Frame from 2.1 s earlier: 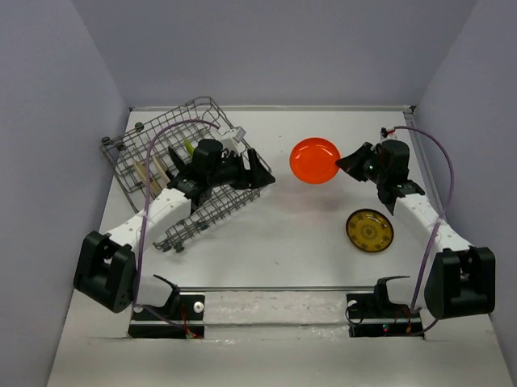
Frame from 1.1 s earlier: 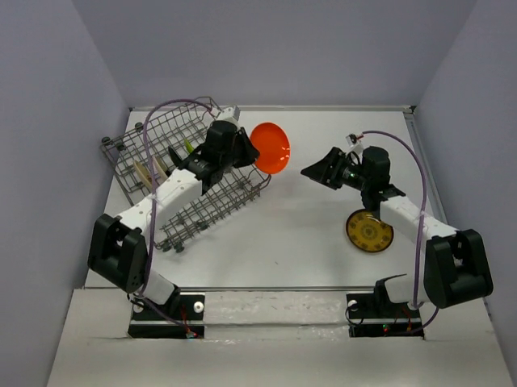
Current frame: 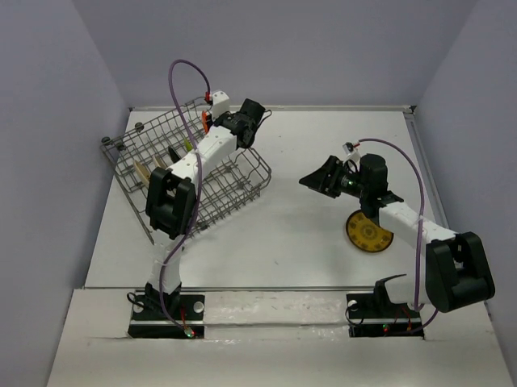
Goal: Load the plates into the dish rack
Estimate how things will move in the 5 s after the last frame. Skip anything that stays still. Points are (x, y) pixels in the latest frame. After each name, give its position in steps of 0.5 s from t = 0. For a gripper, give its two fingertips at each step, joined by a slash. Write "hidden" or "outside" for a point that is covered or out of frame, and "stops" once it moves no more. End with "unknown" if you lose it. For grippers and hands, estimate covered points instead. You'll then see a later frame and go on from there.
orange plate: (211, 132) (208, 142) (203, 141) (202, 144) (205, 148) (206, 151) (203, 154) stops
robot's left gripper: (209, 139)/(210, 138) (205, 150)/(207, 149) (200, 149)/(201, 148) (198, 152)/(200, 152) (202, 156)/(203, 155) (203, 157)/(204, 157) (200, 162)/(212, 155) (198, 146)/(216, 137) (233, 121)/(255, 115) (240, 187)/(257, 193) (231, 204)/(247, 216)
robot's right gripper: (300, 180)/(307, 185) (297, 182)/(305, 186) (296, 182)/(304, 187) (295, 182)/(303, 186) (295, 183)/(302, 187) (294, 183)/(302, 187) (294, 184)/(302, 187) (295, 184)/(303, 187) (326, 186)/(326, 186) (393, 195)/(404, 208) (389, 226)/(398, 241)

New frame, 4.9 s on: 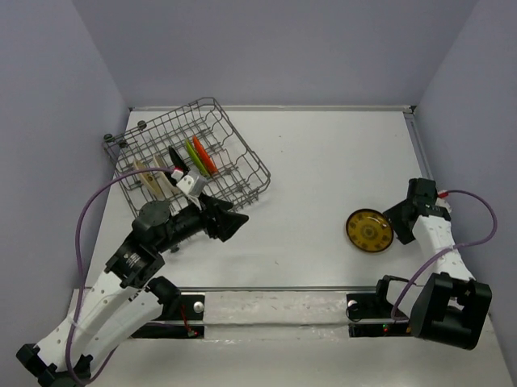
yellow patterned plate: (369, 231) (364, 219) (350, 184) (315, 173) (284, 164) (233, 130) hidden (217, 133) (221, 139) (222, 143) (223, 147)
robot's left gripper: (233, 204)/(248, 216) (228, 205)/(244, 218) (240, 206)/(257, 214) (268, 185)/(285, 184) (276, 169)/(276, 169) (208, 121)/(210, 121) (212, 135)/(213, 135) (211, 132)/(212, 131) (215, 137)/(216, 136) (217, 141)/(218, 141) (216, 144)/(219, 143)
robot's right gripper: (390, 222)/(400, 237) (379, 237)/(379, 238) (371, 203)/(371, 203) (332, 176)/(332, 176) (309, 180)/(309, 180) (305, 181)/(311, 185) (304, 183)/(310, 188) stops

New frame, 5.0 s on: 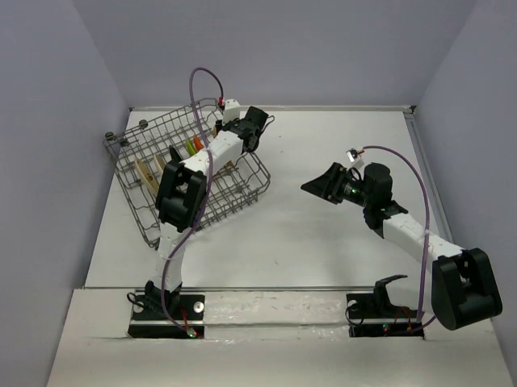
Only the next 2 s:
robot's left gripper: (216, 144)/(219, 143) (207, 144)/(226, 140) (216, 110)/(243, 103) (179, 126)/(210, 117) unknown
robot's right gripper: (301, 186)/(309, 190) (301, 186)/(309, 190) (303, 185)/(312, 189) (325, 171)/(339, 172) unknown

